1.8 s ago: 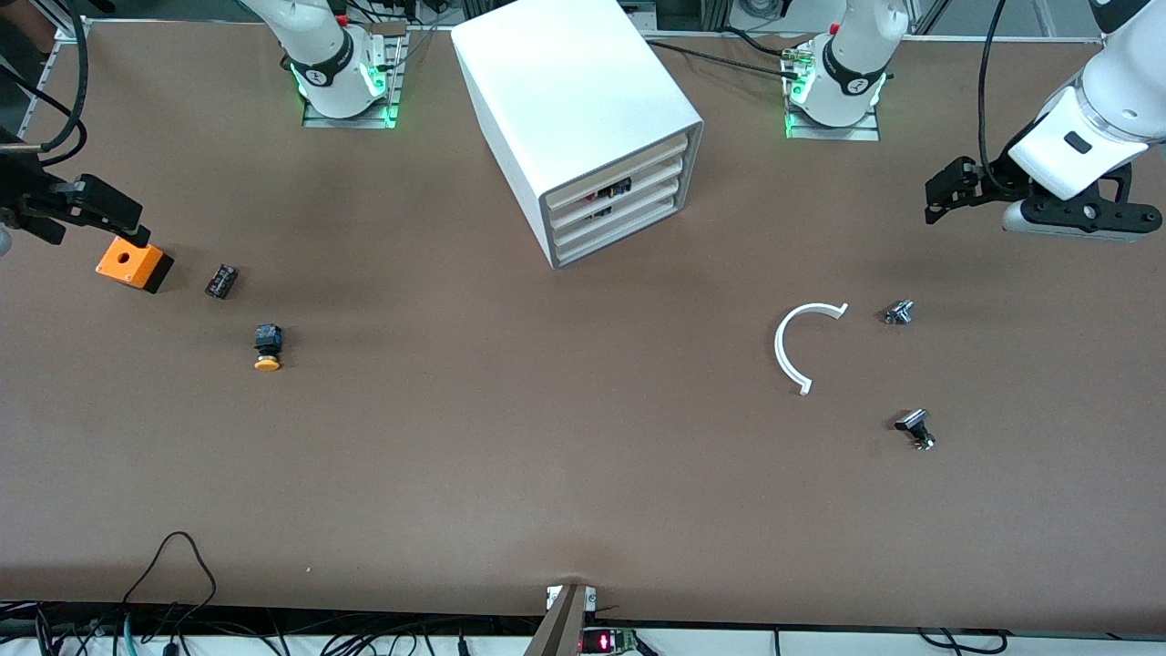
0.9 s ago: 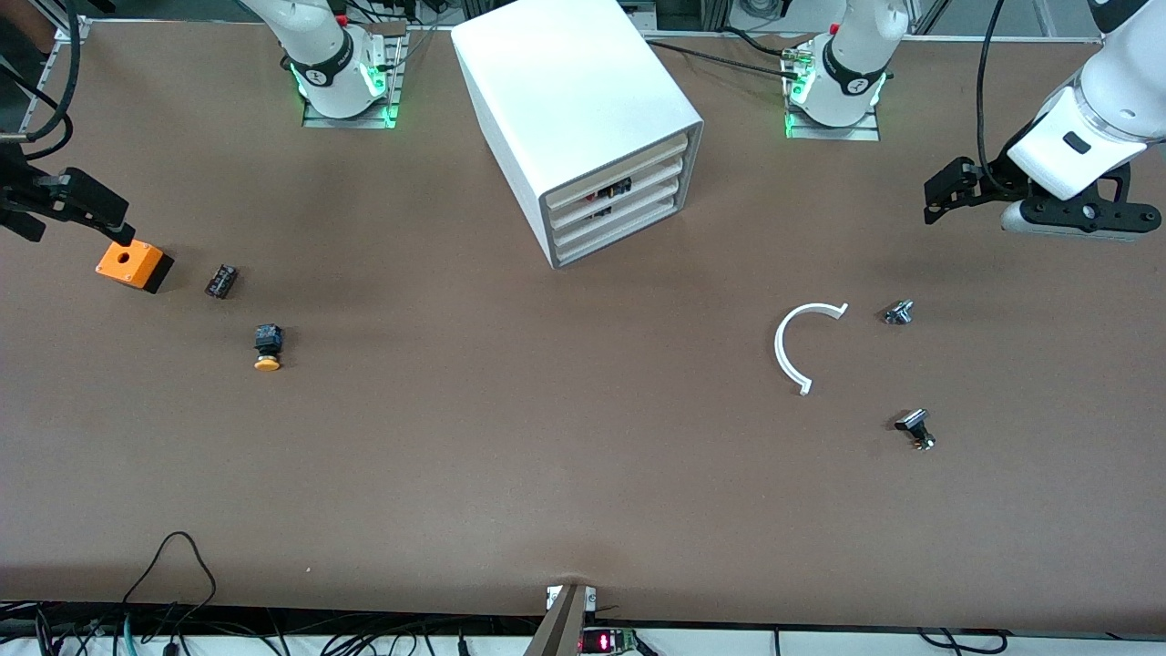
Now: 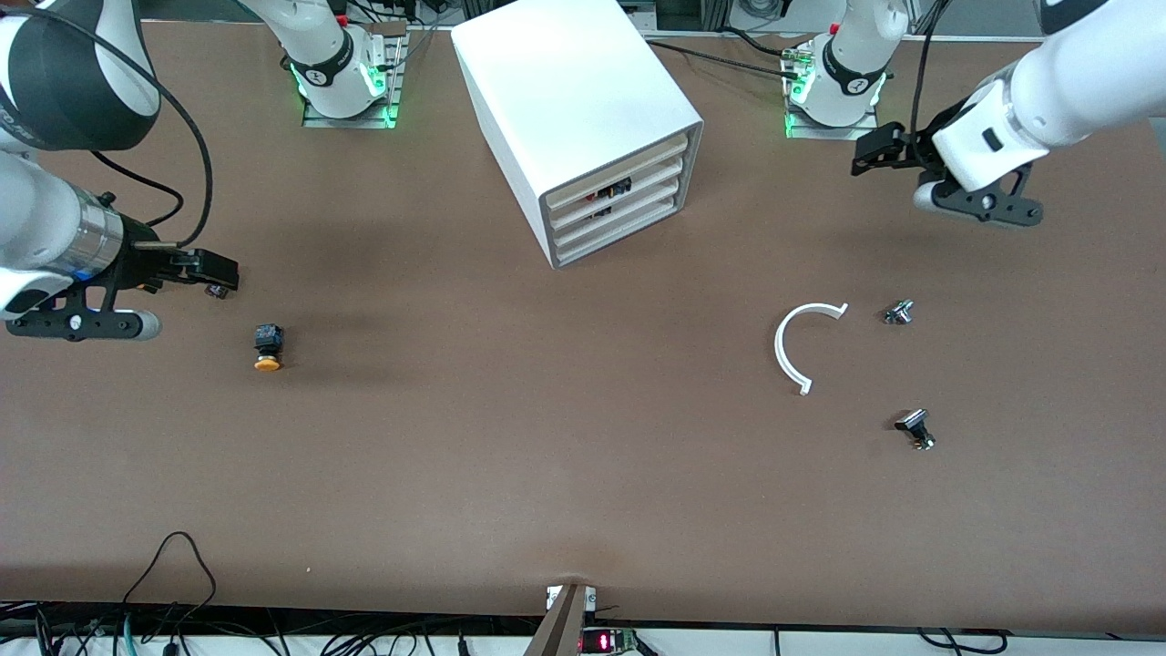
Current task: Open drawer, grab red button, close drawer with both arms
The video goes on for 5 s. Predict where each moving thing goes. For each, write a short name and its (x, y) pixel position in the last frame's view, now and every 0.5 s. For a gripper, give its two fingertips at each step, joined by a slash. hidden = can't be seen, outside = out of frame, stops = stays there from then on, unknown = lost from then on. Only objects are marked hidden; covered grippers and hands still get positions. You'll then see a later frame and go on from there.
robot's left gripper: (853, 170)/(913, 183) (748, 223)/(790, 237) (695, 250)/(716, 277) (669, 213)/(679, 235) (659, 193)/(667, 216) (647, 186)/(653, 205) (649, 195)/(649, 195) (652, 198)/(653, 201) (655, 189)/(656, 195) (640, 174)/(641, 189) (632, 175)/(633, 178)
robot's right gripper: (165, 281)/(233, 284) (220, 279)/(280, 298) (270, 278)/(327, 304) (327, 267)/(380, 299) (363, 270)/(412, 305) (399, 277)/(442, 318) (429, 277)/(469, 321) (450, 280)/(487, 326) (455, 280)/(491, 327) (475, 276)/(509, 325) (477, 278)/(511, 327)

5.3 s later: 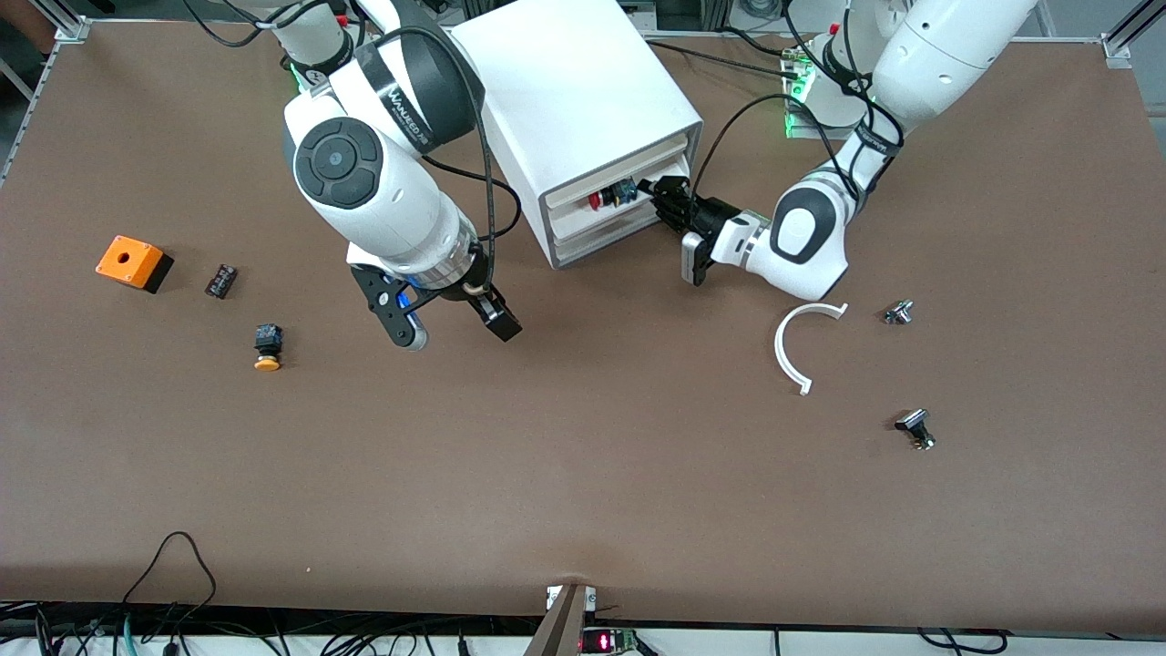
white drawer: (587, 126) (614, 179) (634, 212) (643, 225) stops
red push button: (612, 195) (642, 249) (664, 280) (674, 295) (676, 299) (676, 299) (674, 299) (666, 299) (620, 307) (505, 332) (413, 360)
robot's left gripper: (638, 184)/(638, 187) (668, 236)/(669, 239) (696, 273)/(697, 276) (703, 281)/(706, 291) (748, 280)/(771, 310) (846, 307)/(899, 337) (892, 322)/(959, 341) (877, 342)/(942, 351) (873, 341)/(938, 350) (850, 359)/(912, 354) (730, 372)/(778, 350)
robot's right gripper: (478, 278)/(511, 327) (504, 278)/(535, 329) (590, 269)/(617, 317) (640, 264)/(669, 306) (666, 258)/(693, 298) (668, 271)/(695, 309) (677, 283)/(693, 307) (676, 285)/(688, 303) (630, 288)/(646, 307) (504, 306)/(529, 317) (396, 342)/(423, 344)

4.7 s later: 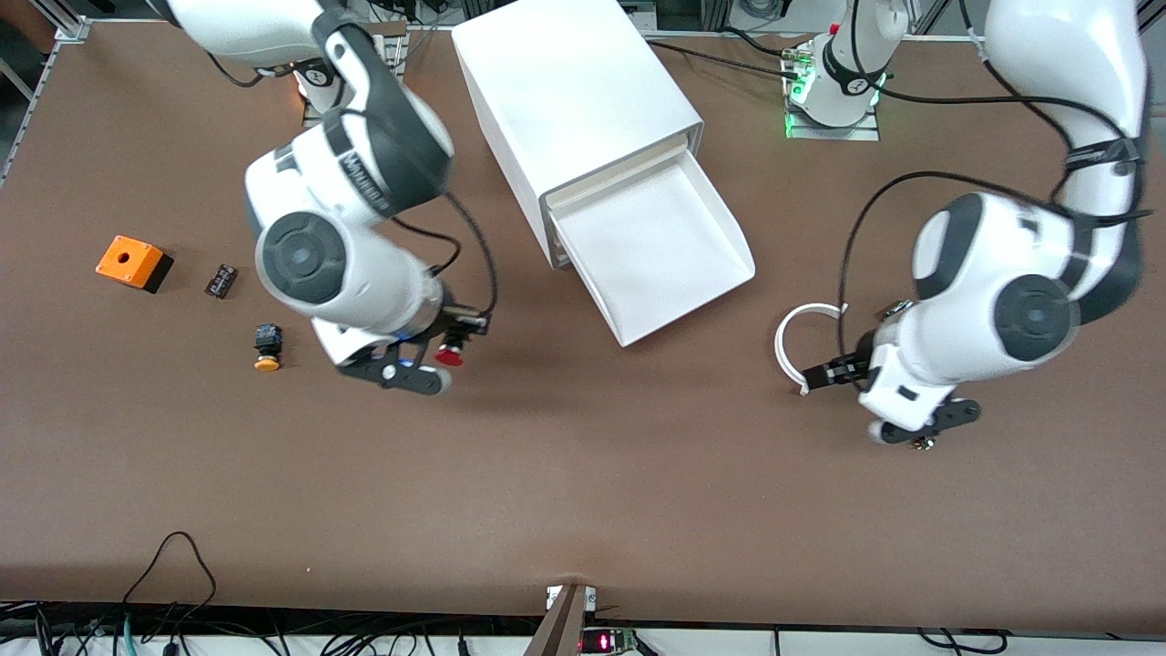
white drawer: (645, 228) (645, 228) (641, 222) (620, 187) (598, 147) (588, 129) (583, 118) stops
red push button: (452, 344) (386, 372) (344, 375) (333, 374) stops
robot's left gripper: (814, 377)/(869, 362) (698, 363)/(742, 339) (671, 341)/(713, 318) (633, 296)/(675, 276) (606, 262)/(648, 244) (595, 244)/(639, 228) (587, 231)/(631, 216) (592, 241)/(636, 225) (677, 286)/(733, 274) (827, 285)/(895, 287) (937, 230)/(1011, 234)
robot's right gripper: (449, 320)/(475, 326) (374, 354)/(400, 354) (326, 366)/(350, 364) (317, 358)/(338, 359) (310, 359)/(345, 361) (270, 374)/(320, 373) (215, 349)/(275, 343) (166, 314)/(231, 312) (125, 269)/(195, 269) (113, 243)/(186, 243) (120, 230)/(193, 233)

